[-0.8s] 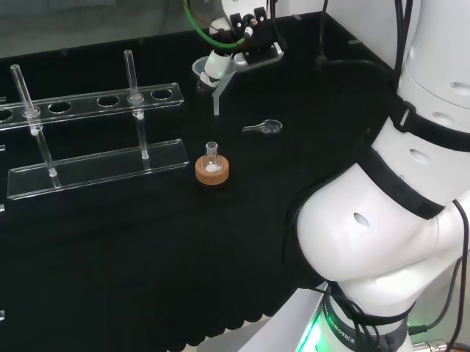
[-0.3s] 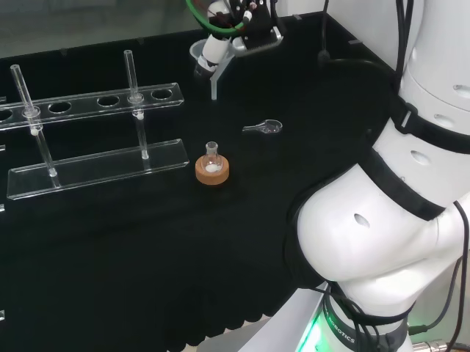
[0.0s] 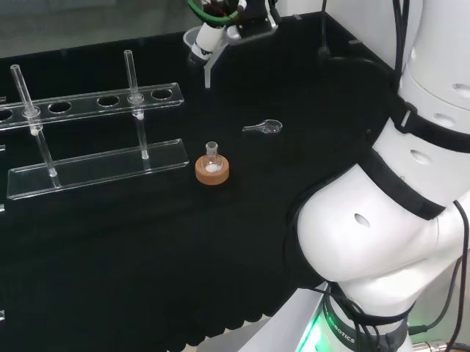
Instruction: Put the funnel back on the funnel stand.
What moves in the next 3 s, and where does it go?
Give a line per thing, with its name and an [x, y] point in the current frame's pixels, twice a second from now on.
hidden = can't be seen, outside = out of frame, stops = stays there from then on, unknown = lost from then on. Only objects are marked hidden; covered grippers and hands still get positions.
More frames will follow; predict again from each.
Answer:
translucent plastic funnel: [205, 50] [179, 44] [168, 45] [162, 57] [163, 74] [163, 79] [162, 86]
robot's hand: [203, 50] [180, 39] [164, 47] [158, 58] [158, 76] [159, 81] [157, 62]

